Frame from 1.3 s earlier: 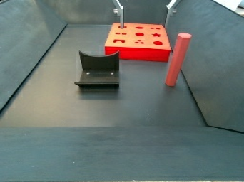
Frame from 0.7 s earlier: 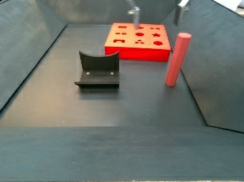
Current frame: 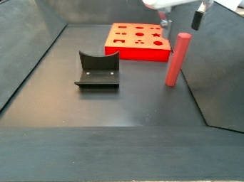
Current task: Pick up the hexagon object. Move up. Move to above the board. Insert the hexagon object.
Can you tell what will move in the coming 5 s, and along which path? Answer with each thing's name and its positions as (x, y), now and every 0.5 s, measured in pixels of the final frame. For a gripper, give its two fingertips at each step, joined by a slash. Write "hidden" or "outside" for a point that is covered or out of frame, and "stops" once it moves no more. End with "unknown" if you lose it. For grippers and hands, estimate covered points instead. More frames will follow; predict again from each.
red hexagonal peg: (178, 59) (178, 59) (178, 59) (179, 57) (180, 53) (183, 43) (183, 30) (183, 17) (168, 8) (151, 3) hidden
gripper: (168, 38)/(193, 30) (168, 51)/(190, 41) (173, 54)/(187, 48) (176, 50)/(186, 46) (176, 49)/(186, 45) (181, 34)/(192, 30) (185, 11)/(196, 9) outside outside outside outside

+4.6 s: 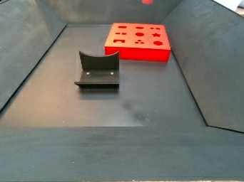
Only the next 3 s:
red hexagonal peg: (148, 2) hidden (146, 6) (154, 11) (160, 16) (162, 20) (164, 22)
gripper: outside outside outside outside outside (157, 7)/(169, 8) (161, 10)/(172, 10)

